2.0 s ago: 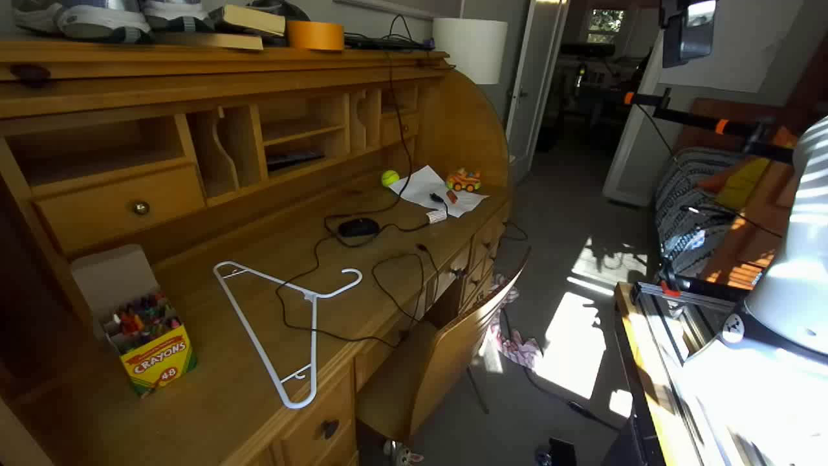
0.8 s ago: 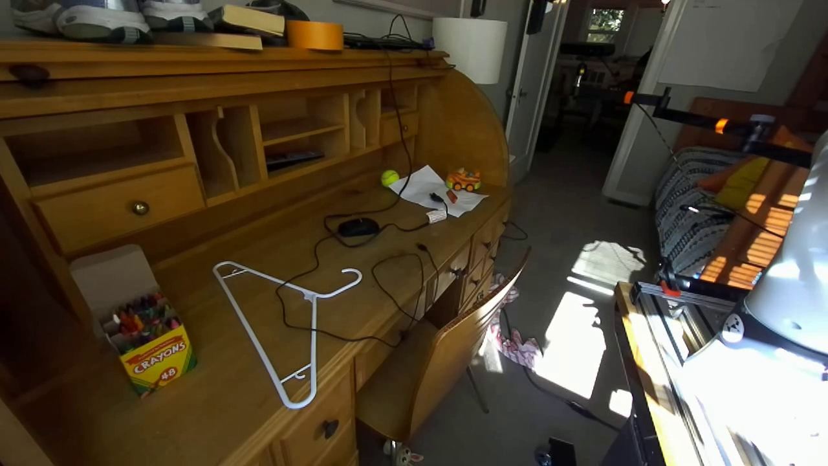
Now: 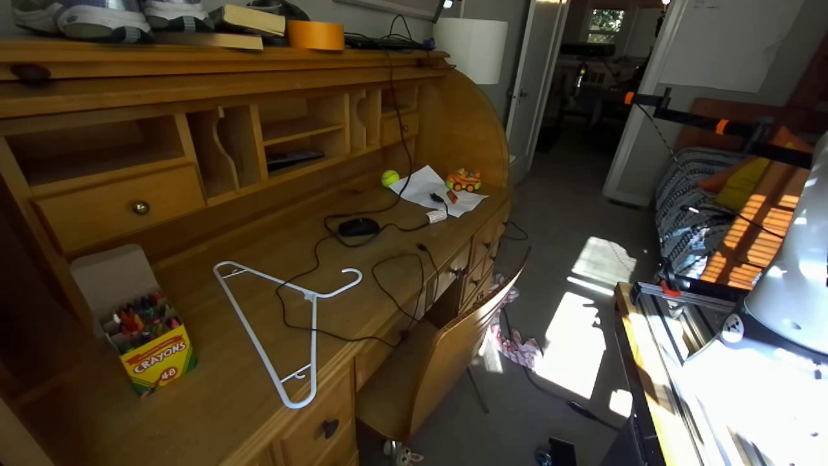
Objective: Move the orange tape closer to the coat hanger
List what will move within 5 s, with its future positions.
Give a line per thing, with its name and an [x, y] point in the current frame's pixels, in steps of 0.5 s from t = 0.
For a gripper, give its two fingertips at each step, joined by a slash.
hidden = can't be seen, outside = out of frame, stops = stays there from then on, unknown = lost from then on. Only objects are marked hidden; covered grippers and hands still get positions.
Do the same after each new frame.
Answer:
gripper: [433, 22]/outside [431, 18]/outside [411, 19]/outside [386, 31]/[348, 8] [368, 38]/[334, 15] [366, 46]/[332, 24] [369, 48]/[334, 30] [363, 48]/[329, 29] [359, 54]/[326, 34] [362, 52]/[329, 33] [368, 54]/[335, 37]

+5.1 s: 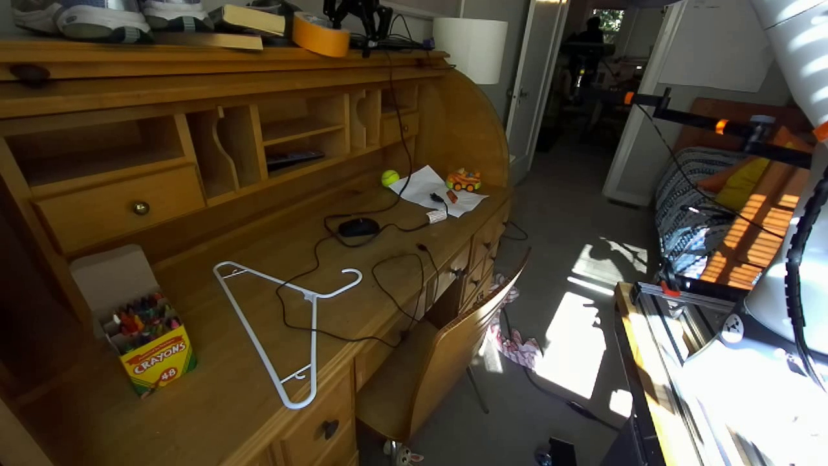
orange tape roll: [322, 35] [324, 37] [326, 40] [314, 24] [313, 24] [314, 35] [315, 32] [316, 29] [338, 9] [354, 36] [345, 80]
gripper: [366, 56]/[337, 41] [358, 59]/[346, 53] [357, 56]/[346, 51] [339, 36]/[331, 30] [337, 34]/[329, 27] [342, 43]/[323, 26] [340, 48]/[324, 34] [341, 44]/[332, 38] [367, 22]/[355, 16] [389, 48]/[375, 44] [373, 98]/[360, 96]

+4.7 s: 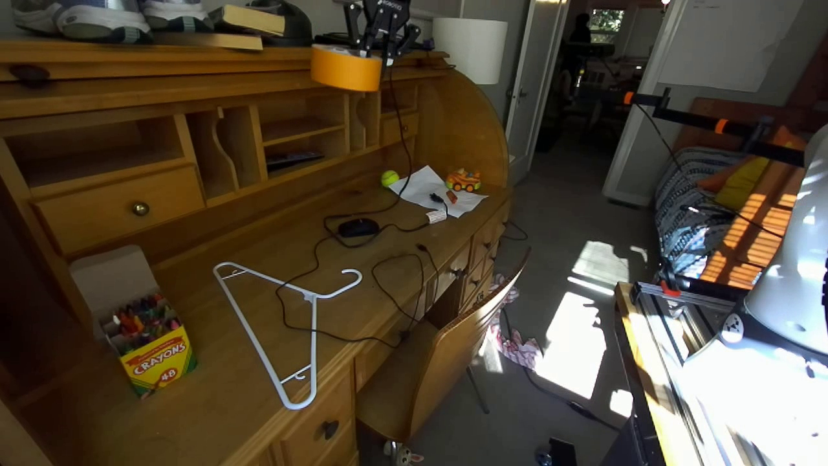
orange tape roll: [347, 69] [343, 92] [342, 136] [336, 154] [330, 171] [325, 188] [317, 223] [298, 236] [287, 238] [285, 242] [286, 246]
gripper: [379, 78]/[367, 74] [375, 96]/[362, 93] [374, 139]/[361, 138] [363, 157]/[350, 155] [357, 178]/[344, 177] [356, 191]/[344, 190] [355, 227]/[343, 227] [325, 239]/[313, 238] [313, 241]/[302, 239] [313, 245]/[302, 244] [315, 247]/[304, 246]

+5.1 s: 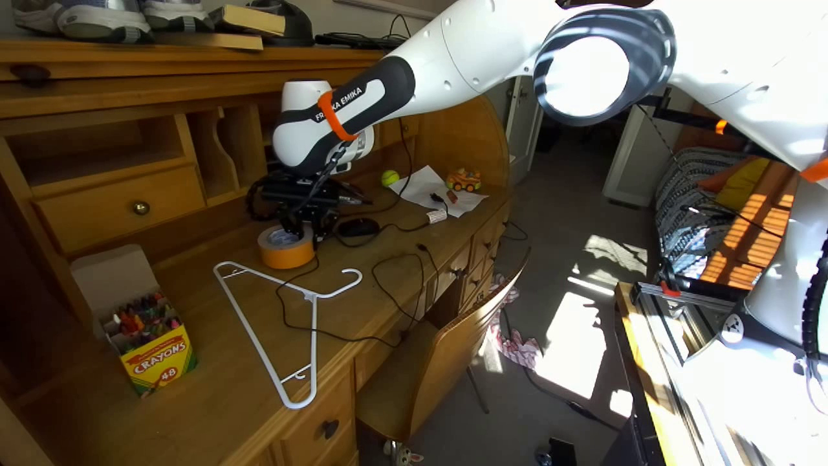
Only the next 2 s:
gripper: [315, 247]/[304, 246] [317, 233]/[283, 230] [347, 220]/[307, 225] [385, 192]/[349, 205] [412, 144]/[379, 152]

